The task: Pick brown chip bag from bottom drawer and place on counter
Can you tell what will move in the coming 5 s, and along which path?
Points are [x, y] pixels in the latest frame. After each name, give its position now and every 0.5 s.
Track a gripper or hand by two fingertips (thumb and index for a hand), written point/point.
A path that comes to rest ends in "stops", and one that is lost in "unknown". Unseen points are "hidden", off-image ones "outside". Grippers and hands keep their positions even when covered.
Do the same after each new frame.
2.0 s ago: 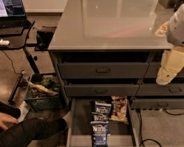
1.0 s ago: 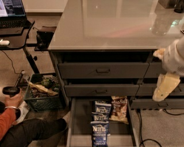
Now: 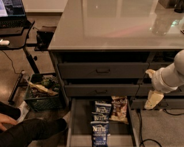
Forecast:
robot gripper: [146, 71]/[146, 108] [146, 74]/[146, 110] [145, 81]/[143, 115] [143, 89]/[140, 120] [140, 92]/[137, 120] [136, 94]/[134, 121] [132, 98]/[130, 123] [131, 99]/[129, 122] [131, 99]/[126, 121] [129, 99]/[123, 119] [126, 99]/[121, 119]
hand on the right: outside [0, 95]/[5, 88] [0, 96]/[9, 88] [2, 97]/[14, 88] [1, 96]/[12, 87] [0, 95]/[8, 86] outside outside outside outside [0, 95]/[3, 90]

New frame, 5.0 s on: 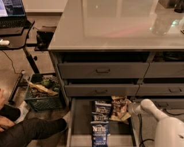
brown chip bag: [119, 109] [119, 109] [119, 109] [118, 109] [118, 109] [118, 109] [118, 109] [121, 107] [123, 110] [122, 116] [121, 122]
robot gripper: [126, 99]/[121, 119] [124, 100]/[120, 119] [122, 101]/[119, 119] [120, 102]/[119, 119] [119, 104]/[118, 117] [119, 105]/[118, 114] [118, 106]/[118, 113] [123, 103]/[123, 111] [125, 106]/[125, 114] [125, 112]/[124, 119] [123, 119]/[123, 126]
hand on the left: [4, 131]/[15, 125] [3, 131]/[13, 126] [3, 131]/[11, 126] [2, 132]/[11, 127] [2, 132]/[11, 126] [2, 132]/[11, 126] stops
hand on the right: [0, 95]/[3, 90] [0, 97]/[4, 91] [0, 98]/[5, 92] [0, 99]/[6, 93] [0, 97]/[7, 92] outside outside outside outside outside outside

